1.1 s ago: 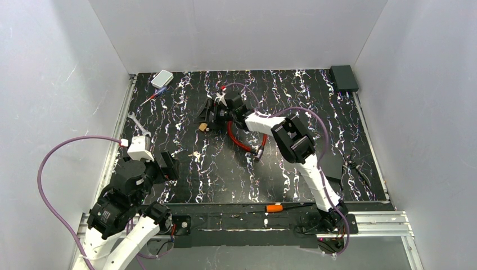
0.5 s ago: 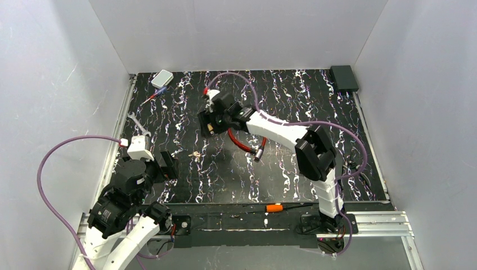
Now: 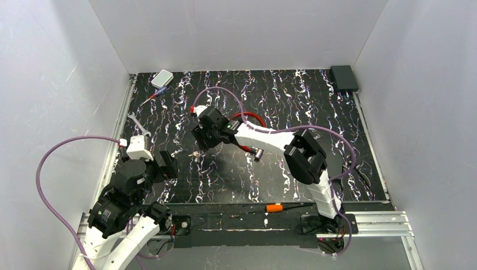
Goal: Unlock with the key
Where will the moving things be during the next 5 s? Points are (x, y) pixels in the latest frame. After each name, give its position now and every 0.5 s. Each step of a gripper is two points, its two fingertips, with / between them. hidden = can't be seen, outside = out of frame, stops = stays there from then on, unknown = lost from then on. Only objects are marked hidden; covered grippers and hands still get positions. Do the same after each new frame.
small silver keys: (195, 155) (195, 155) hidden hidden hidden hidden (208, 154) (213, 157) stops
robot's left gripper: (155, 159)/(178, 159) (154, 159)/(178, 158) (154, 159)/(177, 158) (154, 159)/(177, 158) (154, 159)/(177, 158) (153, 159)/(176, 158) (162, 163)/(181, 160) (184, 170)/(196, 160) (204, 165)/(208, 155) (212, 160)/(213, 150) (213, 157)/(214, 151)
robot's right gripper: (200, 148)/(210, 140) (195, 154)/(207, 146) (194, 158)/(204, 151) (196, 156)/(201, 152) (199, 154)/(199, 154) (209, 160)/(209, 160) (214, 161)/(214, 161) (219, 157)/(219, 157) (214, 158)/(214, 158) stops

